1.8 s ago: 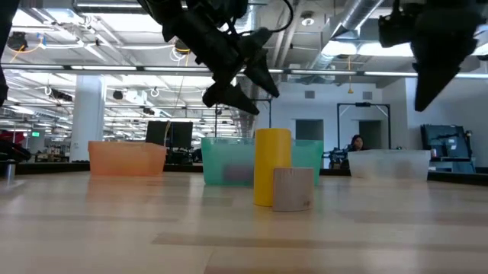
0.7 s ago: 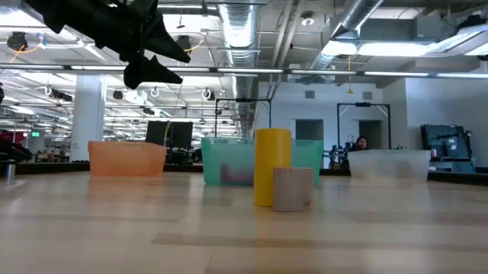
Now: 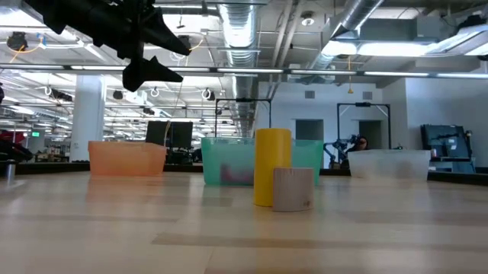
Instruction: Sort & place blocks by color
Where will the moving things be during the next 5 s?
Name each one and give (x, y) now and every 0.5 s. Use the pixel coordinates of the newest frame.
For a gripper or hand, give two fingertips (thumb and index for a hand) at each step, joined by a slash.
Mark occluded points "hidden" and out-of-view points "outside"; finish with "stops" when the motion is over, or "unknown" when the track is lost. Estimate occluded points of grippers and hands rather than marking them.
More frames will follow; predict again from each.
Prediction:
yellow rectangular block: hidden (372, 76) (233, 14) (211, 6) (209, 4) (208, 6) (207, 7) hidden hidden hidden hidden
robot's left gripper: (183, 79)/(189, 55) (178, 77)/(184, 49) (197, 24)/outside (200, 21)/outside (216, 16)/outside (216, 8)/outside (216, 0)/outside (163, 84)/(164, 84) (139, 122)/(144, 121) (139, 128)/(152, 124) (143, 108)/(140, 93)
robot's right gripper: outside (360, 82)/(362, 83) (229, 3)/(230, 8) outside outside outside outside (258, 47)/(267, 70) (269, 46)/(277, 69) (292, 62)/(300, 82) (303, 69)/(310, 86)

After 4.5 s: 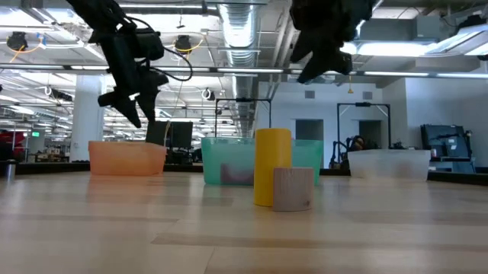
small yellow block: hidden hidden hidden hidden hidden hidden (146, 116) (141, 128) hidden hidden hidden
robot's left gripper: (139, 128)/(152, 124) (143, 108)/(140, 93) outside outside outside outside (138, 104)/(136, 104) (144, 130)/(147, 130) (144, 132)/(156, 131) (180, 95)/(183, 82) (177, 95)/(168, 79)
robot's right gripper: (292, 62)/(300, 82) (303, 69)/(310, 86) (302, 70)/(309, 85) (301, 69)/(308, 85) (298, 68)/(305, 84) (298, 68)/(305, 84) (300, 62)/(307, 80) (309, 40)/(315, 66) (325, 35)/(331, 63) (315, 25)/(316, 56) (265, 75)/(258, 100)

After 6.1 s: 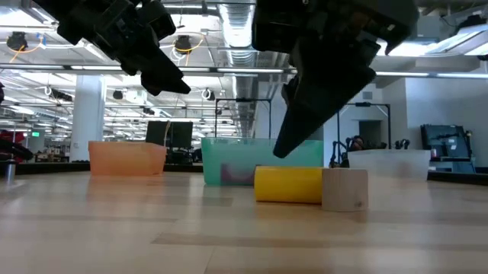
yellow cylinder: (291, 185) (298, 153) (306, 121) (313, 89) (295, 56) (277, 24) (269, 10) (267, 10) (264, 8) (264, 11) (251, 28)
robot's left gripper: (189, 91)/(182, 78) (188, 93)/(182, 79) (190, 83)/(187, 67) (214, 36)/(208, 12) (234, 44)/(231, 17) (255, 36)/(249, 5) (274, 28)/outside (276, 23)/outside (276, 23)/outside (276, 24)/outside (275, 26)/(274, 11)
robot's right gripper: (287, 147)/(281, 155) (277, 195)/(275, 192) (277, 169)/(277, 170) (294, 88)/(297, 94) (287, 5)/(289, 18) outside/(275, 11) outside/(262, 10) outside/(262, 10) outside/(259, 1) outside/(255, 10) outside/(254, 14)

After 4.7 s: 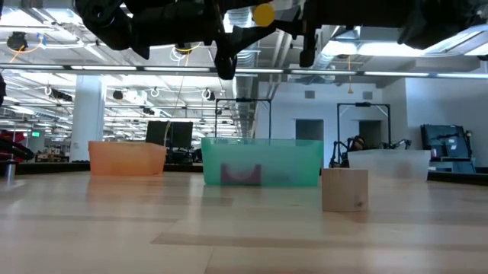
yellow cylinder: (264, 14) (242, 37) (220, 59) (178, 105) (140, 126) hidden hidden hidden hidden hidden hidden
natural wood block: (345, 190) (345, 190) (345, 190) (345, 190) (345, 190) (345, 190) (345, 190) (345, 190) (345, 190) (345, 190) (359, 146)
robot's left gripper: (275, 26)/(274, 1) (275, 28)/(274, 14) (248, 57)/(248, 47) (178, 117)/(181, 115) (135, 136)/(142, 135) (126, 146)/(149, 139) (182, 115)/(193, 105) (194, 104)/(195, 91) (189, 100)/(183, 93) (196, 96)/(193, 86) (196, 96)/(193, 86)
robot's right gripper: outside/(255, 11) outside/(254, 16) outside/(267, 28) (274, 11)/(282, 49) (268, 28)/(279, 65) (265, 34)/(274, 71) (305, 43)/(300, 89) (367, 53)/(322, 82) (387, 126)/(325, 132) (369, 210)/(316, 187) (354, 203)/(338, 197)

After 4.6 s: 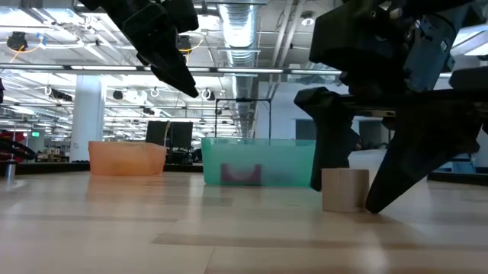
natural wood block: (345, 190) (363, 135) (381, 81) (389, 106) (381, 140) hidden hidden hidden hidden hidden hidden
black teleoperation handle: hidden hidden hidden hidden hidden hidden hidden hidden hidden (217, 68) (177, 80)
human hand: outside outside outside outside outside outside outside outside outside (159, 93)/(187, 15) (112, 97)/(141, 32)
robot's left gripper: (196, 96)/(193, 86) (196, 96)/(193, 86) (197, 95)/(197, 85) (207, 86)/(215, 68) (216, 76)/(234, 50) (212, 81)/(231, 56) (192, 106)/(209, 94) (231, 115)/(231, 112) (253, 148)/(243, 154) (251, 159)/(239, 164) (251, 170)/(239, 174)
robot's right gripper: (367, 212)/(316, 190) (362, 194)/(346, 190) (378, 92)/(374, 93) (388, 108)/(393, 107) (377, 145)/(385, 144) (367, 148)/(382, 146) (342, 110)/(357, 116) (337, 108)/(352, 115) (344, 108)/(359, 116) stops

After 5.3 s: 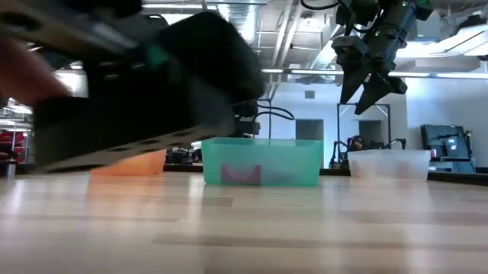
long red block: hidden hidden (249, 100) (265, 123) (278, 151) (284, 172) (286, 172) (284, 168) (280, 171) stops
black teleoperation handle: (137, 91) (91, 47) hidden hidden hidden hidden hidden hidden hidden hidden hidden
robot's left gripper: (241, 173)/(230, 175) (228, 174)/(226, 175) (252, 106)/(252, 100) (276, 131)/(277, 127) (270, 140)/(276, 135) (267, 120)/(276, 114) (270, 156)/(282, 153) (272, 157)/(281, 162) (266, 162)/(272, 169) (257, 152)/(270, 152) (221, 86)/(234, 83)
robot's right gripper: (341, 103)/(357, 114) (337, 98)/(352, 109) (347, 96)/(360, 105) (351, 96)/(361, 104) (350, 99)/(358, 105) (362, 106)/(373, 110) (377, 105)/(391, 111) (377, 99)/(392, 106) (375, 80)/(389, 91) (364, 75)/(379, 87) (295, 129)/(309, 136)

